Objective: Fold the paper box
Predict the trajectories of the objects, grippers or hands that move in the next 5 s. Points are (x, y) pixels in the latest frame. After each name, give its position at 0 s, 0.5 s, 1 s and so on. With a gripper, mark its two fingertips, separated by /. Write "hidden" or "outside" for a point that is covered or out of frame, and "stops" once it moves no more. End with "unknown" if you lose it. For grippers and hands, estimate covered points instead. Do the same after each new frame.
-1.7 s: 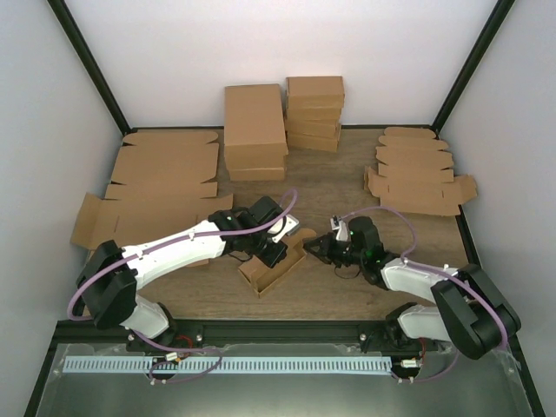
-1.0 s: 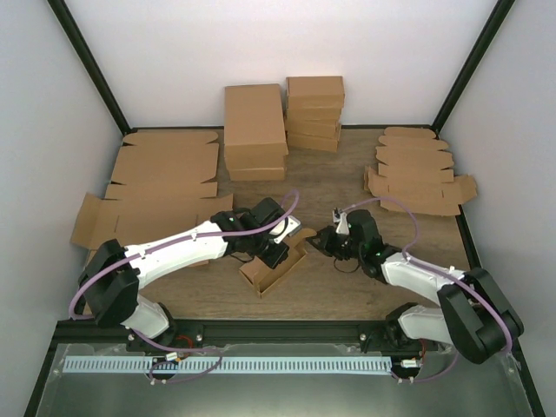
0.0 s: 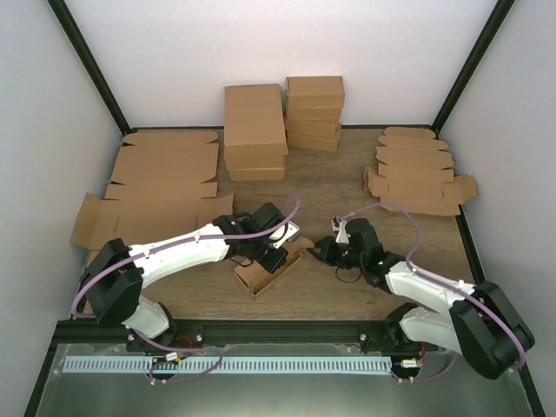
small brown cardboard box: (271, 263) (270, 267) (270, 268) (271, 268) (272, 268) (273, 269) (280, 271) stops
robot's left gripper: (283, 261)/(284, 262) (280, 263)/(288, 271) (282, 266)/(295, 277) (274, 243)/(295, 257) (236, 237)/(252, 239) (246, 247)/(257, 248) (261, 251)/(267, 250) (264, 252)/(270, 251) (251, 248)/(264, 247) (252, 255)/(264, 255) (259, 260)/(269, 259)
robot's right gripper: (308, 248)/(308, 248) (319, 245)/(320, 245) (321, 239)/(324, 240) (312, 237)/(319, 237) (313, 257)/(321, 258) (315, 274)/(321, 276) (317, 281)/(323, 283) (316, 279)/(322, 281) (316, 279)/(322, 282) (314, 278)/(321, 281) (314, 276)/(318, 278)

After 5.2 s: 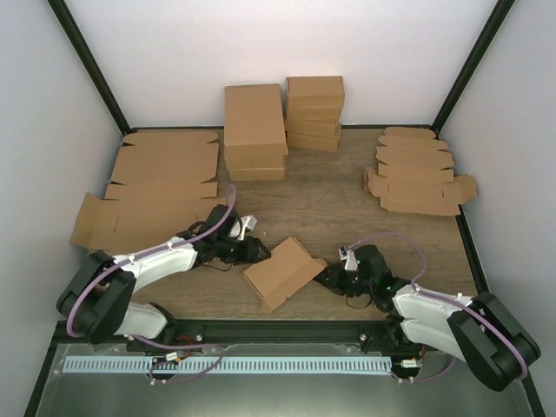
small brown cardboard box: (283, 274) (283, 273) (283, 273) (281, 269) (278, 264) (277, 262) (282, 264) (285, 264) (286, 264) (286, 264) (281, 257)
robot's left gripper: (259, 256)/(270, 255) (257, 252)/(269, 249) (252, 250)/(264, 248) (247, 250)/(260, 248) (245, 251)/(256, 249) (250, 260)/(258, 258) (257, 265)/(263, 263) (259, 262)/(265, 260) (256, 257)/(263, 254) (258, 261)/(263, 259) (260, 257)/(260, 257)
robot's right gripper: (314, 276)/(317, 278) (312, 275)/(314, 277) (311, 276)/(311, 276) (302, 265)/(302, 265) (300, 254)/(300, 254) (313, 258)/(314, 258) (318, 261)/(319, 261) (319, 263)/(320, 263) stops

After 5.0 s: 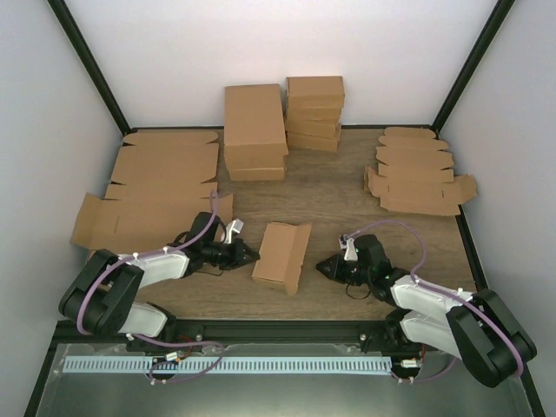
small brown cardboard box: (281, 256) (274, 252) (268, 248) (257, 243) (255, 243) (255, 243) (255, 243) (246, 243) (241, 244) (240, 246) (247, 247)
robot's left gripper: (259, 257)/(259, 257) (254, 255)/(254, 255) (247, 259)/(251, 258) (238, 245)/(249, 242) (226, 244)/(240, 240) (226, 237)/(239, 234) (232, 234)/(244, 232) (232, 232)/(242, 231) (224, 236)/(238, 234) (232, 238)/(244, 236) (237, 239)/(246, 238)
robot's right gripper: (317, 266)/(319, 266) (308, 266)/(313, 268) (278, 255)/(281, 256) (272, 251)/(276, 252) (272, 252)/(276, 252) (271, 250)/(277, 251) (264, 248)/(272, 249) (253, 247)/(257, 248) (246, 247)/(250, 247) (247, 250)/(252, 250) (250, 253)/(255, 253)

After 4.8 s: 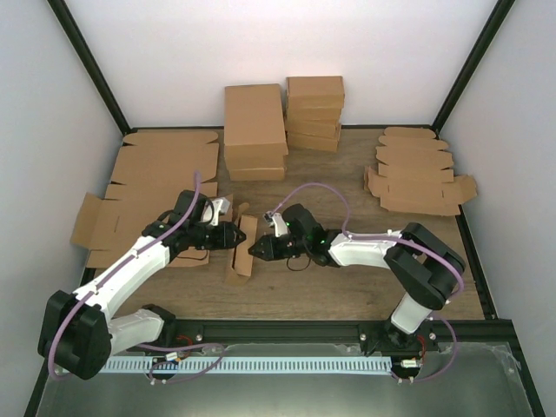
small brown cardboard box: (242, 247) (253, 248) (271, 254) (288, 255) (288, 257) (287, 257) (287, 256) (287, 252) (285, 248) (282, 244) (280, 240)
robot's left gripper: (235, 238)/(245, 237) (243, 241)/(250, 240) (270, 245)/(276, 245) (291, 244)/(298, 245) (284, 239)/(300, 243) (270, 230)/(294, 239) (258, 230)/(283, 244) (256, 247)/(280, 265) (245, 238)/(272, 251) (240, 236)/(267, 245) (231, 248)/(260, 246)
robot's right gripper: (249, 252)/(254, 251) (256, 255)/(261, 254) (274, 266)/(280, 266) (288, 272)/(294, 272) (289, 274)/(296, 275) (289, 275)/(296, 275) (288, 274)/(296, 274) (284, 268)/(292, 268) (276, 259)/(285, 259) (274, 257)/(282, 256) (279, 255)/(288, 253)

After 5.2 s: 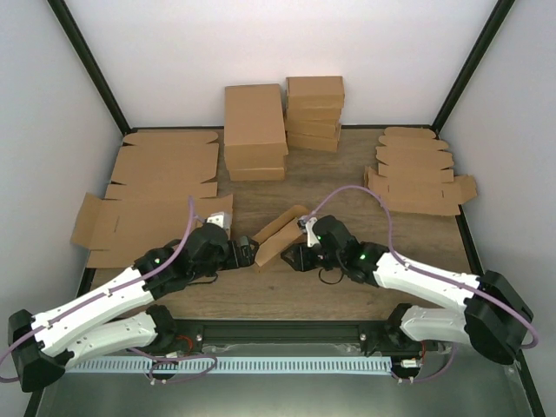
small brown cardboard box: (279, 238) (278, 239) (277, 240) (276, 237) (274, 234) (273, 230) (273, 224) (274, 222) (274, 220) stops
robot's left gripper: (229, 249)/(258, 245) (237, 257)/(261, 250) (243, 260)/(260, 253) (247, 264)/(262, 257) (247, 260)/(259, 253) (245, 248)/(256, 243) (244, 239)/(256, 236) (244, 236)/(256, 232) (243, 233)/(255, 228) stops
robot's right gripper: (282, 255)/(291, 253) (298, 222)/(308, 218) (294, 205)/(307, 196) (292, 215)/(303, 203) (297, 211)/(298, 210) (301, 209)/(301, 208) (305, 211)/(306, 211) (304, 211)/(305, 211) (303, 209)/(304, 208) stops

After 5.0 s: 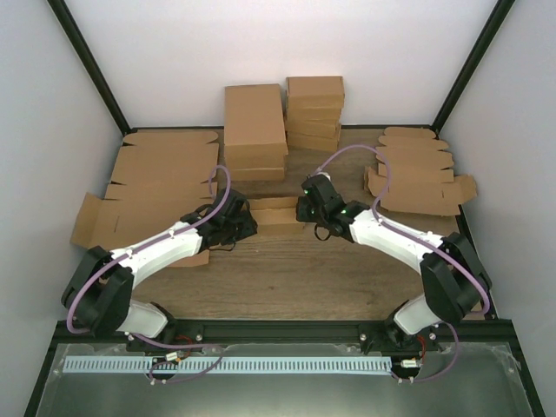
small brown cardboard box: (274, 215) (270, 214) (266, 213) (265, 212) (265, 212) (264, 213) (264, 213) (261, 214) stops
robot's left gripper: (244, 229)/(256, 224) (237, 232)/(257, 224) (227, 232)/(251, 226) (245, 232)/(257, 231) (268, 228)/(271, 228) (260, 221)/(264, 221) (236, 213)/(246, 213) (216, 207)/(234, 208) (215, 204)/(231, 205) (222, 200)/(232, 201) (232, 200)/(232, 200)
robot's right gripper: (303, 206)/(303, 206) (300, 206)/(300, 206) (298, 206)/(298, 206) (299, 211)/(300, 211) (297, 210)/(298, 210) (297, 223)/(306, 222) (294, 219)/(311, 216) (287, 215)/(310, 208) (279, 211)/(303, 205) (282, 213)/(301, 209) (282, 210)/(298, 208)

